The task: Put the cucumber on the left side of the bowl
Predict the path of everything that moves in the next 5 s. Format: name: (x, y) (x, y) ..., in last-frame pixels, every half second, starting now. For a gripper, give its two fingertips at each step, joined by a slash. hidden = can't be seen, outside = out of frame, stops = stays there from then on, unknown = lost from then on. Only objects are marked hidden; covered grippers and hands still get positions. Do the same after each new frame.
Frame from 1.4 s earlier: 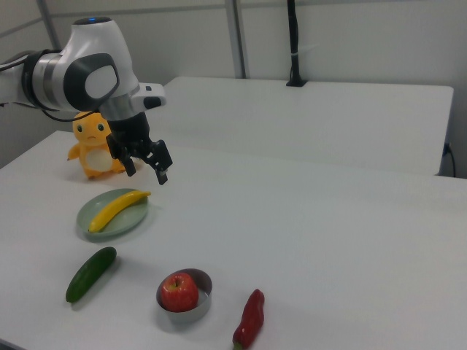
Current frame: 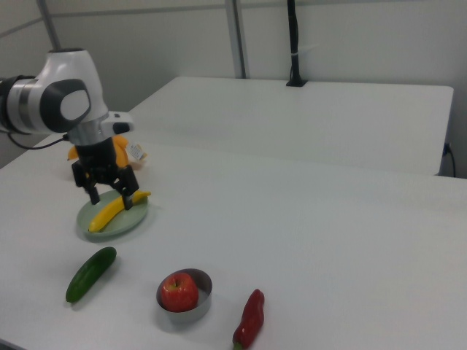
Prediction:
green cucumber: (91, 274) (91, 274) (91, 274) (90, 272) (89, 268) (100, 248) (111, 228) (113, 237) (131, 245) (139, 255) (141, 265)
black robot gripper: (96, 203)/(128, 209) (85, 227)/(118, 232) (75, 252)/(107, 256) (72, 265)/(100, 268) (80, 263)/(97, 266) (92, 244)/(108, 247) (105, 224)/(119, 228) (107, 233)/(121, 237) (125, 241)/(139, 246) (133, 250)/(147, 254) (133, 258)/(151, 262)

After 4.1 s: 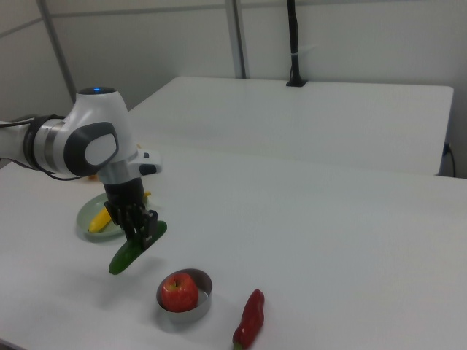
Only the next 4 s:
green cucumber: (137, 247) (139, 258) (142, 268) (144, 278) (143, 286) (143, 294) (143, 298) stops
black robot gripper: (132, 244)/(145, 248) (133, 252)/(148, 256) (134, 261)/(152, 265) (134, 268)/(155, 271) (140, 235)/(165, 242) (145, 203)/(175, 212) (143, 183)/(175, 193) (133, 175)/(164, 186) (124, 169)/(154, 179)

